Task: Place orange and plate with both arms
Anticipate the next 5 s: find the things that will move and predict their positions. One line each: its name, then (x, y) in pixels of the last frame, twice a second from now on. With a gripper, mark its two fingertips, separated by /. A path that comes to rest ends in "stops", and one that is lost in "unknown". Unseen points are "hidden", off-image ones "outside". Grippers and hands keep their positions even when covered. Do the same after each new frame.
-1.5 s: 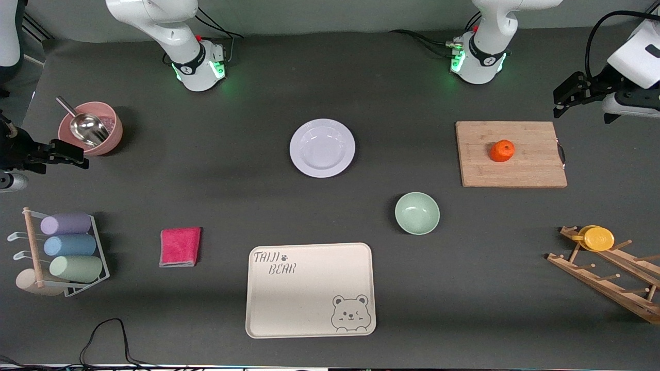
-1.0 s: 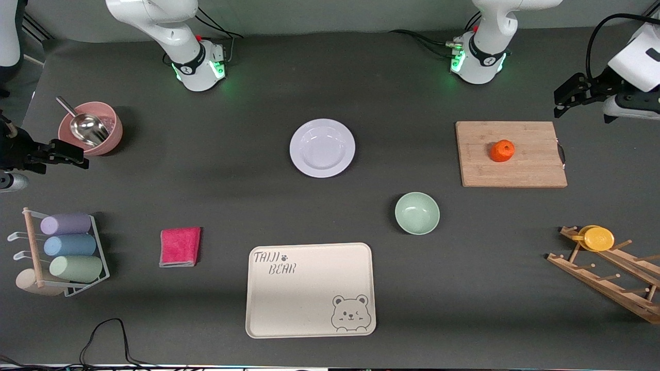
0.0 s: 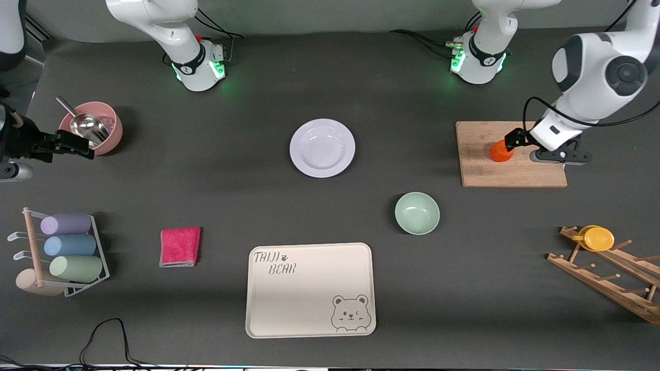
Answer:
orange: (501, 150) (501, 151) (500, 152) (502, 152) (506, 149) (510, 141) (492, 125) (422, 119) (375, 121) (329, 123) (322, 132)
robot's left gripper: (509, 149)/(541, 151) (496, 147)/(525, 148) (490, 152)/(517, 153) (490, 152)/(516, 153) (494, 153)/(513, 154) (508, 140)/(529, 141) (486, 123)/(508, 126) (408, 117)/(431, 114) (338, 121)/(357, 114) (320, 126)/(337, 119) (310, 136)/(327, 129)
robot's right gripper: (54, 158)/(92, 155) (112, 128)/(147, 127) (142, 115)/(176, 113) (154, 103)/(188, 99) (185, 109)/(213, 103) (221, 124)/(239, 113) (247, 139)/(255, 127) (261, 143)/(266, 131) (262, 143)/(267, 132) (265, 142)/(269, 134) (267, 141)/(269, 136)

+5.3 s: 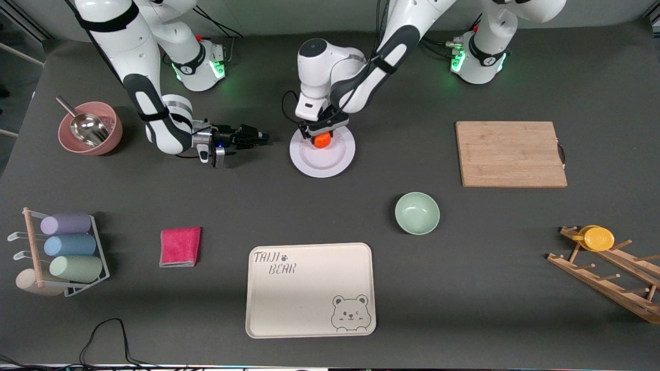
orange: (322, 138) (321, 146) (321, 148) (321, 148) (321, 148) (321, 148) (321, 148) (322, 151) (321, 151) (312, 190) (317, 247)
pale lavender plate: (322, 147) (322, 147) (322, 147) (322, 147) (322, 147) (322, 147) (323, 148) (324, 151) (322, 151) (314, 190) (318, 248)
robot's left gripper: (313, 142)/(329, 136) (312, 149)/(329, 144) (309, 149)/(333, 142) (314, 155)/(340, 146) (335, 157)/(364, 147) (401, 153)/(437, 148) (482, 159)/(522, 160) (539, 116)/(585, 117) (550, 117)/(596, 120) stops
robot's right gripper: (267, 141)/(269, 137) (267, 143)/(269, 138) (267, 143)/(269, 139) (268, 146)/(270, 142) (281, 149)/(283, 145) (295, 151)/(296, 147) (297, 150)/(298, 149) (299, 152)/(299, 152) (295, 149)/(295, 149) (281, 182)/(281, 182) (287, 248)/(287, 247)

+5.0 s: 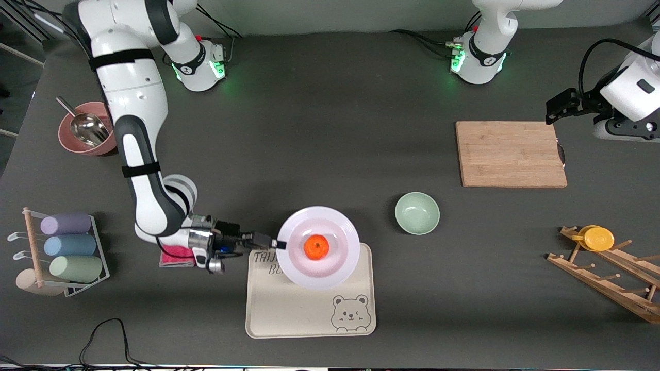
orange: (317, 246) (320, 276) (321, 272) stops
pale lavender plate: (318, 247) (322, 276) (323, 272) stops
robot's left gripper: (550, 120)/(595, 123) (551, 121)/(596, 123) (551, 123)/(597, 125) (552, 124)/(598, 126) (553, 124)/(598, 126) (553, 125)/(599, 127) (555, 126)/(600, 128) (556, 132)/(602, 134) stops
robot's right gripper: (286, 247)/(287, 247) (290, 276)/(290, 276) (293, 272)/(293, 272) (293, 270)/(294, 270) (293, 270)/(293, 269) (289, 271)/(293, 268) (275, 274)/(280, 272) (239, 270)/(245, 268) (161, 246)/(175, 238) (58, 204)/(90, 191) (43, 170)/(82, 163)

